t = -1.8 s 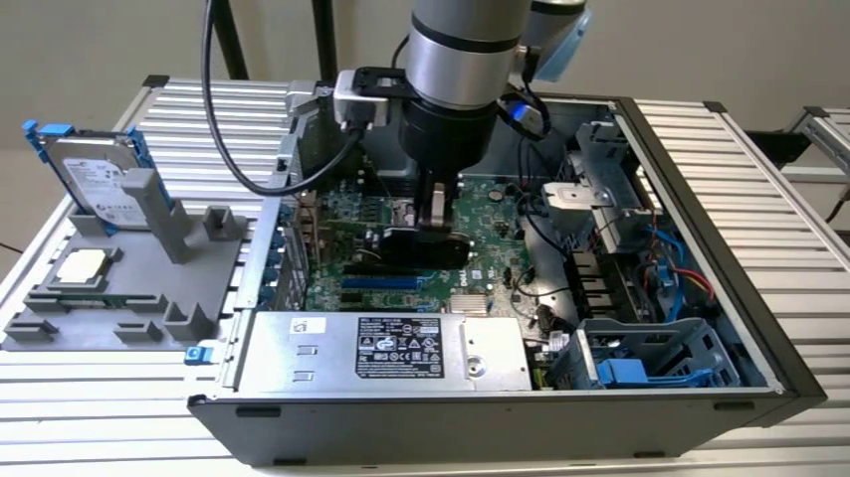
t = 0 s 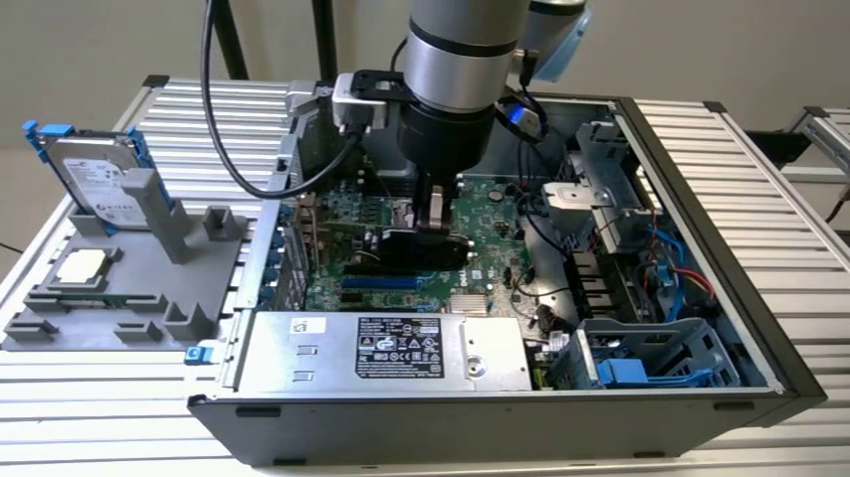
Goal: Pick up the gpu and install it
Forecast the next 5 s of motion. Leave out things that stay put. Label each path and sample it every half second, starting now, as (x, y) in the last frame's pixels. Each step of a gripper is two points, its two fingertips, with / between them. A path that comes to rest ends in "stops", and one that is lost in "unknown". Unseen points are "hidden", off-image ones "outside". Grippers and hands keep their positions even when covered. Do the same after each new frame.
graphics card with black cooler: (401, 248) (400, 248) (399, 249) (397, 250) (394, 252) (392, 253) (389, 254) (387, 256) (386, 258) stops
gripper: (422, 244)/(422, 244) (422, 245)/(422, 245) (419, 245)/(419, 245) (417, 246)/(417, 246) (415, 247)/(415, 247) (413, 248)/(413, 248) (410, 250)/(410, 250) (408, 252)/(408, 252) stops

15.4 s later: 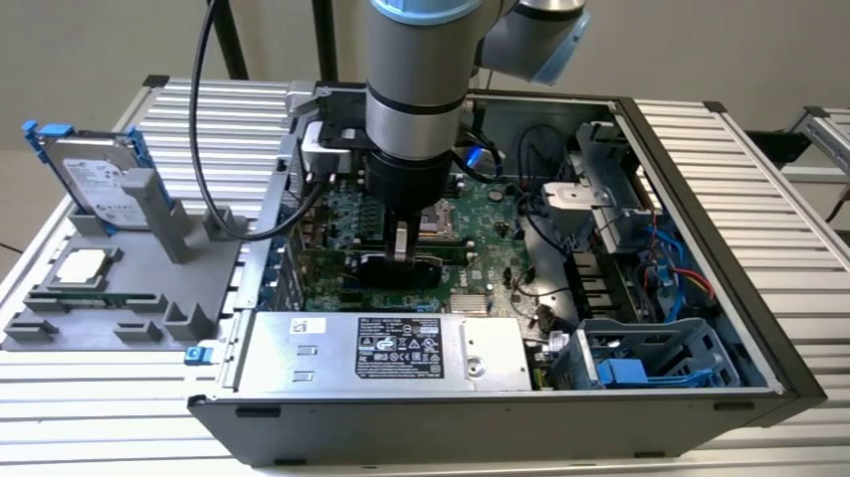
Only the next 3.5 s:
gripper: (398, 270)/(398, 270) (400, 235)/(397, 295) (400, 235)/(397, 295) (400, 235)/(397, 294) (401, 225)/(398, 286) (401, 214)/(398, 275) (399, 249)/(399, 249) (399, 249)/(399, 249)

